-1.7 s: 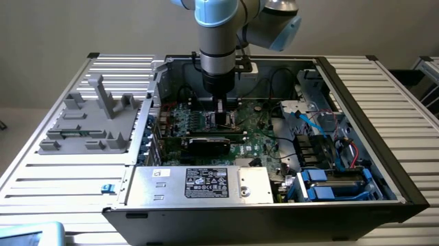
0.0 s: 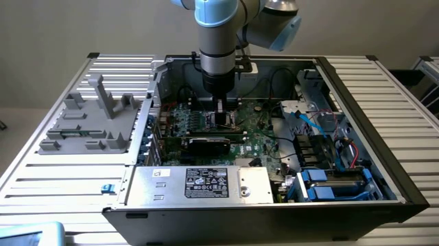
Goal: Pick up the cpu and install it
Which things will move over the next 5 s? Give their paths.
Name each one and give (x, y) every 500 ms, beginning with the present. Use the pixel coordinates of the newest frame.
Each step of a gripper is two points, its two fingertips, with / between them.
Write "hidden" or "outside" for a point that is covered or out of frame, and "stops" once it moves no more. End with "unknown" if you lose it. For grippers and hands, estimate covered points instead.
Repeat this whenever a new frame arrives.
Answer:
gripper: (220, 127)/(220, 115) (220, 127)/(220, 115) (220, 127)/(220, 115) (220, 127)/(220, 115) (220, 128)/(219, 114) (220, 127)/(219, 113) (221, 124)/(220, 110) (221, 119)/(220, 105) (221, 114)/(220, 100) (222, 108)/(221, 94) (222, 105)/(221, 91)

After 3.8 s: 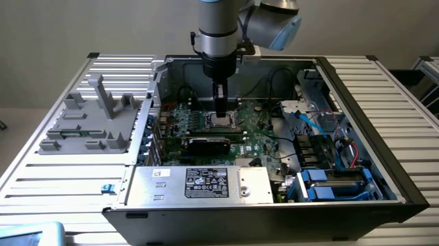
gripper: (221, 116)/(220, 102) (222, 110)/(221, 96) (222, 106)/(221, 92) (222, 105)/(221, 90) (222, 105)/(221, 90) (222, 105)/(221, 90) (222, 103)/(221, 93) (222, 101)/(221, 96) (222, 99)/(222, 98) (225, 99)/(225, 98) (233, 98)/(233, 98)

